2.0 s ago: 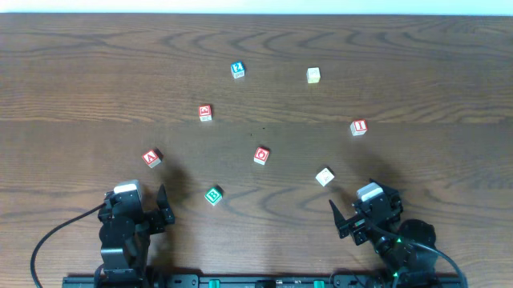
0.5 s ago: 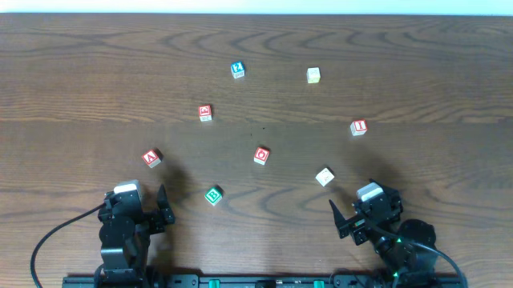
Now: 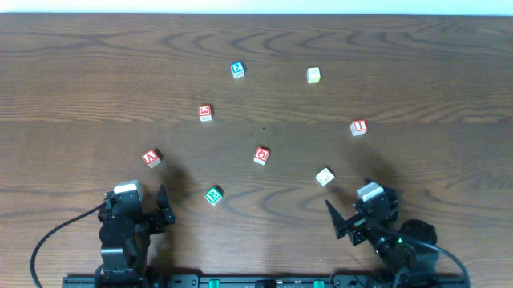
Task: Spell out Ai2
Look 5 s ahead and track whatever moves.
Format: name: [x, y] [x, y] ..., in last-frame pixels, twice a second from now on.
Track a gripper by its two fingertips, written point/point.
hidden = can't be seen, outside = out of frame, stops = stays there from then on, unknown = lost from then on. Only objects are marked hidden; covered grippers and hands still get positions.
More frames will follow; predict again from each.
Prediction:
robot's right gripper: [328, 202]/[364, 182] [313, 209]/[336, 196] [333, 168]/[357, 160] [334, 125]/[370, 129] [346, 126]/[379, 119] [350, 132]/[380, 126] [350, 129]/[372, 125] [344, 132]/[361, 127] [348, 130]/[356, 128] [310, 91]/[319, 90] [259, 119]/[268, 119]

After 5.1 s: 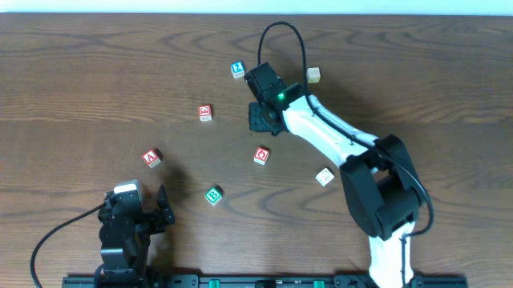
robot's left gripper: [121, 193]/[161, 187] [121, 193]/[161, 187] [121, 193]/[161, 187] [121, 193]/[161, 187] [121, 193]/[161, 187] [121, 193]/[161, 187] [121, 193]/[161, 187] [121, 193]/[161, 187] [130, 192]/[167, 185] [144, 182]/[176, 175] [132, 166]/[167, 155]
robot's right gripper: [260, 123]/[269, 123] [259, 128]/[267, 128] [260, 127]/[268, 127] [259, 127]/[268, 127] [256, 127]/[271, 127] [250, 124]/[274, 123] [244, 98]/[264, 92] [267, 103]/[267, 103] [304, 162]/[316, 157] [299, 185]/[333, 167] [275, 150]/[309, 130]

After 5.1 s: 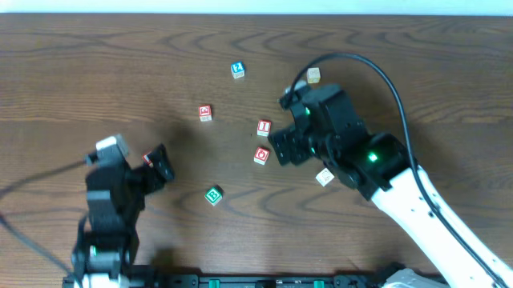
robot's left gripper: [126, 160]/[162, 147] [114, 148]/[154, 137] [134, 166]/[167, 146] [144, 171]/[170, 150] [146, 170]/[167, 152] [144, 167]/[159, 154] [148, 165]/[158, 157] [150, 132]/[159, 127] [224, 110]/[234, 110] [238, 116]/[246, 118] [245, 123]/[254, 125]
robot's right gripper: [270, 139]/[304, 121] [289, 99]/[324, 91] [304, 79]/[335, 76] [314, 77]/[342, 75] [313, 81]/[341, 78] [314, 81]/[340, 78] [314, 81]/[340, 78] [314, 80]/[340, 77] [319, 76]/[345, 74] [320, 88]/[346, 86] [320, 87]/[346, 86]

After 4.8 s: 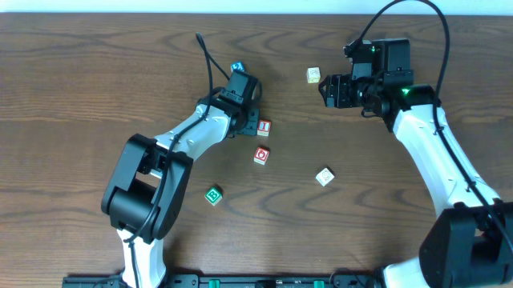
robot's left gripper: [241, 121]/[249, 122] [245, 126]/[254, 128] [244, 128]/[254, 130] [242, 128]/[255, 131] [243, 124]/[257, 127] [241, 121]/[255, 122] [239, 88]/[258, 90] [214, 52]/[233, 50] [227, 58]/[247, 56] [224, 66]/[246, 62] [228, 70]/[247, 65]
robot's right gripper: [320, 87]/[346, 86] [320, 87]/[346, 86] [320, 87]/[346, 86] [320, 87]/[346, 86] [320, 87]/[346, 86] [320, 88]/[346, 86] [320, 87]/[346, 85] [310, 78]/[336, 75] [310, 85]/[336, 81] stops

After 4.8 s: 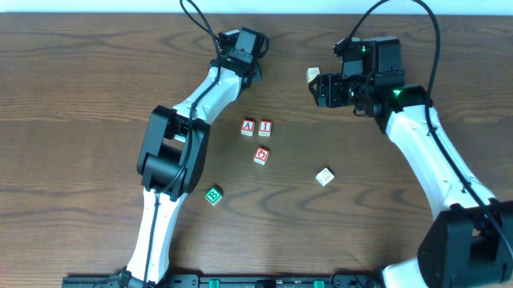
robot's left gripper: [226, 72]/[247, 67] [228, 73]/[247, 68] [228, 72]/[242, 68] [230, 71]/[240, 68] [231, 71]/[240, 69] [249, 81]/[258, 81] [283, 108]/[293, 111] [283, 128]/[292, 131] [284, 134]/[292, 137] [279, 129]/[288, 131] [278, 127]/[286, 130]
robot's right gripper: [310, 86]/[337, 82] [311, 87]/[337, 83] [312, 87]/[338, 84] [335, 94]/[368, 89] [364, 167]/[410, 164] [393, 191]/[445, 197] [381, 197]/[431, 199] [368, 207]/[415, 201] stops

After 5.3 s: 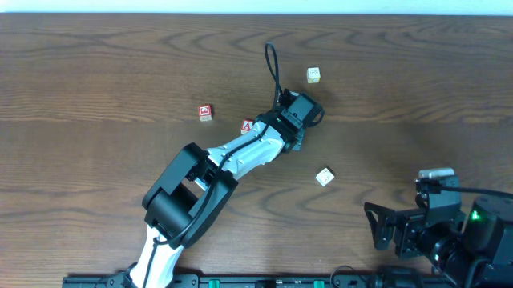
robot's left gripper: [277, 127]/[286, 130] [276, 126]/[289, 130] [272, 102]/[287, 106] [185, 56]/[191, 55] [206, 96]/[206, 96] [232, 109]/[233, 109] [233, 120]/[233, 120] [233, 121]/[234, 120] [235, 123]/[236, 123] stops
robot's right gripper: [367, 205]/[413, 198] [367, 202]/[414, 195] [368, 201]/[414, 193] [358, 143]/[397, 137] [316, 123]/[316, 123] [311, 128]/[311, 128] [308, 130]/[308, 130] [304, 132]/[304, 132] [295, 136]/[295, 136] [293, 136]/[293, 136] [289, 134]/[289, 134]

